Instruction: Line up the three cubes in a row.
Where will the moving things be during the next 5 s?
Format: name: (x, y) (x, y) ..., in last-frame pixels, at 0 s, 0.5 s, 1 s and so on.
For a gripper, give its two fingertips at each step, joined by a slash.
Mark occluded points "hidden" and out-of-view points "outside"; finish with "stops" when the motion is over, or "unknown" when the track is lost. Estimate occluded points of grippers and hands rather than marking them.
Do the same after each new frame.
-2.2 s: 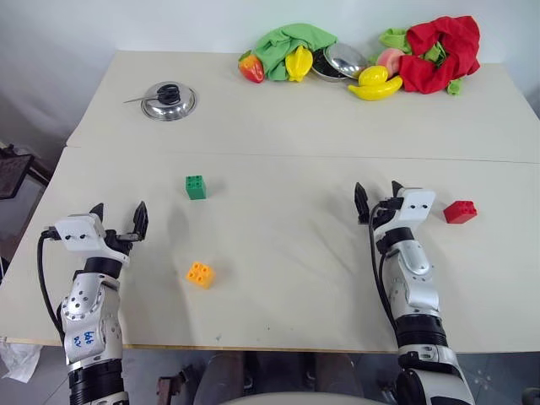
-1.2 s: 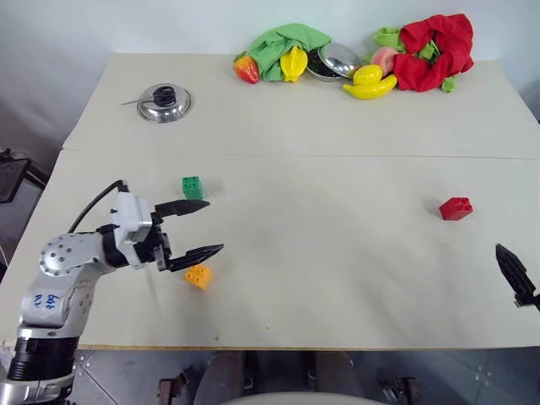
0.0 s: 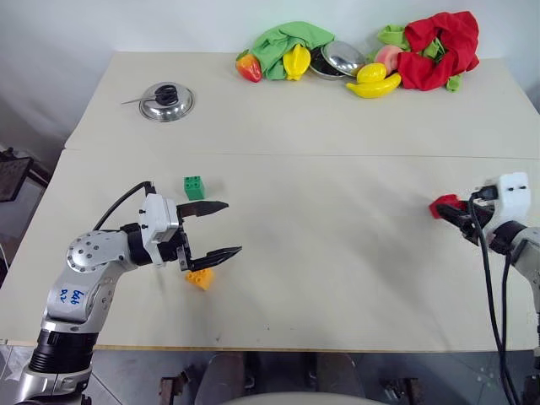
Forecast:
red cube block: (445, 207) (390, 225) (363, 240) stops
green cube block: (194, 188) (194, 188) (194, 188) (195, 188) (197, 187) (197, 187) (198, 186) (201, 185) (211, 179) (270, 193) (314, 224)
left gripper: (229, 205)/(242, 247) (226, 202)/(240, 244) (218, 200)/(233, 241) (165, 217)/(186, 249) (120, 224)/(149, 245) (165, 175)/(193, 197) (180, 177)/(206, 191) (191, 183)/(213, 186) (206, 177)/(222, 188) (272, 188)/(275, 208) (317, 219)/(313, 237)
right gripper: (436, 207)/(448, 199) (386, 230)/(390, 214) (366, 248)/(363, 220) (375, 253)/(374, 210) (385, 261)/(394, 216) (396, 255)/(416, 214) (390, 255)/(410, 214) (383, 255)/(402, 214) (391, 262)/(411, 222) (418, 271)/(440, 231) (426, 286)/(447, 243)

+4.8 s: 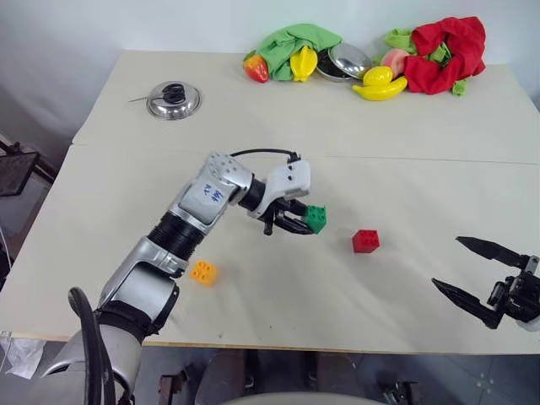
green cube block: (315, 219) (313, 231) (312, 236) (306, 238) stops
orange cube block: (203, 273) (208, 271) (207, 271) (203, 271) (205, 271) (207, 271) (202, 273) (213, 249) (237, 228) (245, 230) (253, 232)
left gripper: (317, 214)/(314, 232) (316, 226)/(312, 243) (315, 213)/(311, 240) (312, 186)/(305, 226) (230, 207)/(228, 248) (154, 244)/(160, 283) (214, 255)/(209, 297) (218, 240)/(220, 260) (240, 218)/(241, 245) (244, 220)/(243, 250) (249, 221)/(246, 256)
right gripper: (432, 278)/(456, 238) (418, 297)/(435, 251) (408, 297)/(420, 250) (403, 291)/(414, 244) (388, 300)/(390, 248) (373, 312)/(366, 254) (388, 314)/(385, 262) (390, 316)/(389, 263) (399, 302)/(403, 253) (405, 301)/(411, 254) (411, 300)/(418, 255)

